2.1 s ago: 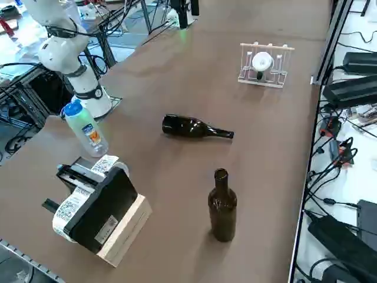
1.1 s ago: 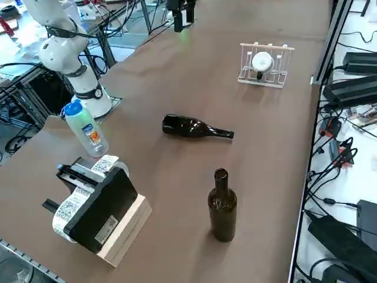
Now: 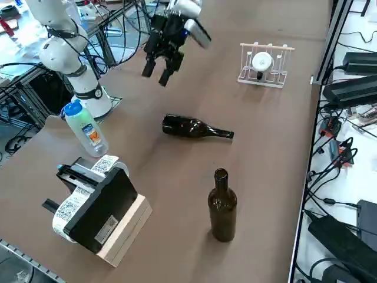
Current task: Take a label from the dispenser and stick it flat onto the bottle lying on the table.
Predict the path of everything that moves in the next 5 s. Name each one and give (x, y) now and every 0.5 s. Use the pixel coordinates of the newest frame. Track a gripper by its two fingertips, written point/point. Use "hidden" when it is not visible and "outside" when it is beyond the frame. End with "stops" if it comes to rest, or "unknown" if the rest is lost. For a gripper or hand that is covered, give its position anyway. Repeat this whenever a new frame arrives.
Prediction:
gripper: (146, 76)/(162, 85) (128, 96)/(143, 109) (116, 119)/(129, 132) (114, 133)/(124, 146) (112, 141)/(121, 153) (109, 145)/(117, 156) (107, 148)/(115, 158) (105, 150)/(112, 159) (106, 151)/(111, 159) (107, 152)/(111, 158) (109, 153)/(111, 156)

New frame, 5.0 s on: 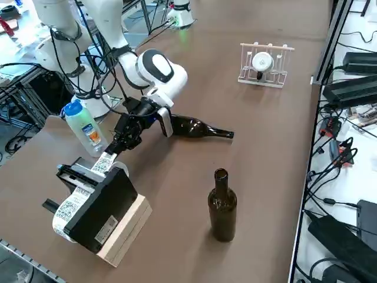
white QR code label: (104, 162) (104, 161) (104, 159) (103, 158) (103, 154) (102, 147) (105, 144) (107, 141) (112, 139) (121, 138) (129, 142)
white label backing strip: (84, 192) (84, 191) (84, 190) (84, 190) (85, 188) (85, 186) (86, 185) (86, 185) (87, 184) (89, 183) (92, 183)
gripper: (109, 153)/(111, 156) (109, 153)/(109, 153) (109, 150)/(109, 151) (108, 148)/(108, 148) (106, 146)/(106, 146) (104, 137)/(104, 137) (105, 135)/(105, 135) (110, 133)/(110, 134) (117, 127)/(117, 128) (130, 129)/(130, 129) (141, 134)/(142, 134)

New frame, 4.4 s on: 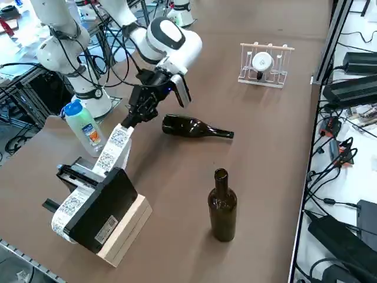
white QR code label: (120, 137) (127, 141) (135, 145) (139, 149) (142, 151) (146, 151) (151, 151) (158, 150) (169, 150) (180, 149) (184, 137)
white label backing strip: (89, 183) (91, 183) (93, 184) (94, 185) (95, 186) (96, 185) (97, 184) (95, 186) (92, 189) (88, 192) (88, 192)
gripper: (126, 128)/(126, 128) (139, 133)/(139, 133) (145, 138)/(145, 138) (147, 145)/(147, 145) (150, 148)/(150, 148) (153, 149)/(153, 149) (157, 148)/(157, 148) (165, 148)/(165, 148) (173, 146)/(173, 146) (184, 142)/(184, 142) (190, 135)/(190, 135)

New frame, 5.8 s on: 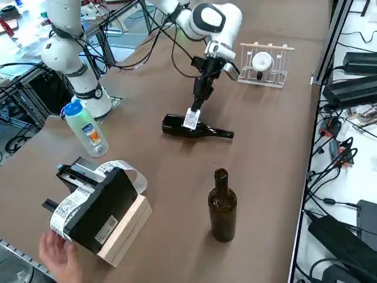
white QR code label: (191, 119) (189, 111) (187, 104) (183, 108) (180, 112) (180, 113) (181, 114) (182, 115) stops
gripper: (195, 112)/(195, 112) (191, 97)/(191, 97) (189, 97)/(189, 97) (181, 100)/(181, 100) (180, 105)/(181, 105) (182, 108)/(182, 108) (182, 108)/(183, 108) (183, 109)/(184, 109) stops

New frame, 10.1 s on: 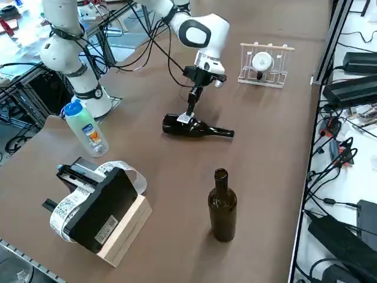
gripper: (189, 114)/(189, 114) (190, 114)/(190, 114) (190, 115)/(190, 114) (189, 116)/(190, 115) (189, 116)/(190, 115) (188, 118)/(189, 117) (189, 118)/(190, 117) (193, 113)/(194, 112) (193, 108)/(194, 107) (187, 110)/(188, 109) (185, 112)/(186, 111)

